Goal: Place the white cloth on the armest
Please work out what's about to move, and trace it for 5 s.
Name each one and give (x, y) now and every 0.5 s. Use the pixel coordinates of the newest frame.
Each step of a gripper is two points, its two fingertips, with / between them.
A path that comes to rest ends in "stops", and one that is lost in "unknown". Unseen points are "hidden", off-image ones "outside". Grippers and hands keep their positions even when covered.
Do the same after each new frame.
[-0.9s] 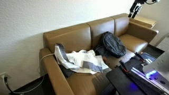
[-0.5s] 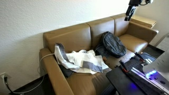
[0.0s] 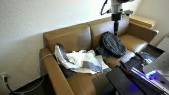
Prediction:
white and grey checked cloth: (80, 60) (80, 60) (80, 60) (80, 60) (80, 60) (80, 60) (80, 60) (79, 60) (76, 60) (73, 60) (70, 59)
gripper: (116, 32)/(116, 35) (115, 34)/(114, 37) (105, 49)/(103, 53) (99, 53)/(97, 57) (96, 53)/(93, 58) (91, 57)/(88, 61) (89, 59)/(87, 62) (88, 60)/(87, 61) (85, 57)/(84, 58) (78, 52)/(78, 53) (67, 46)/(67, 48)

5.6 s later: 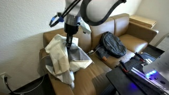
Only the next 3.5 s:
white and grey checked cloth: (66, 59) (67, 69) (59, 68) (51, 66) (60, 69) (62, 73) stops
gripper: (68, 47)/(68, 48) (68, 62)/(69, 63) (58, 62)/(58, 63) (49, 56)/(49, 58) (65, 61)/(65, 62) (69, 73)/(69, 75) (68, 67)/(68, 71) (70, 56)/(70, 63)

